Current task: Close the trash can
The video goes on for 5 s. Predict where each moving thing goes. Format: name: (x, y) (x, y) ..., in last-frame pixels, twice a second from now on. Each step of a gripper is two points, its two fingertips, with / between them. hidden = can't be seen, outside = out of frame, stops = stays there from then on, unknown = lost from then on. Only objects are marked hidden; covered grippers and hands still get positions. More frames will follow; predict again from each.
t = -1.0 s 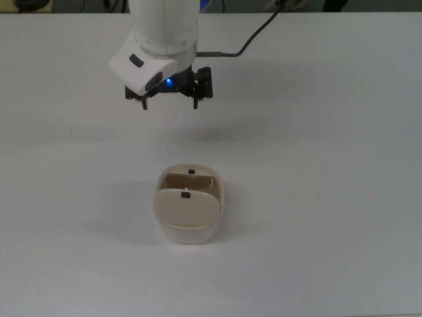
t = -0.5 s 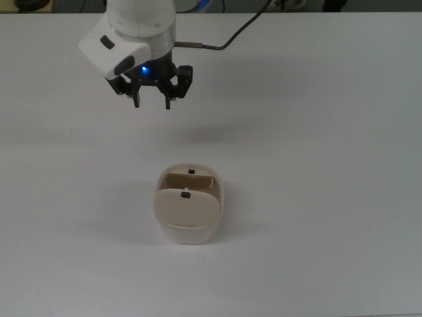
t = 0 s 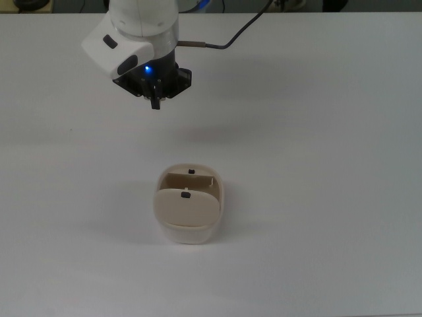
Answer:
beige trash can lid: (187, 207) (187, 207) (187, 207) (187, 207) (187, 207) (188, 197) stops
gripper: (155, 106)/(159, 106) (162, 108)/(162, 108) (169, 139)/(169, 139) (177, 189)/(178, 189) (184, 205)/(185, 205) (184, 193)/(184, 193) (181, 181)/(182, 181) (182, 181)/(182, 181) (177, 157)/(178, 157) (173, 123)/(183, 123) (160, 115)/(193, 118)

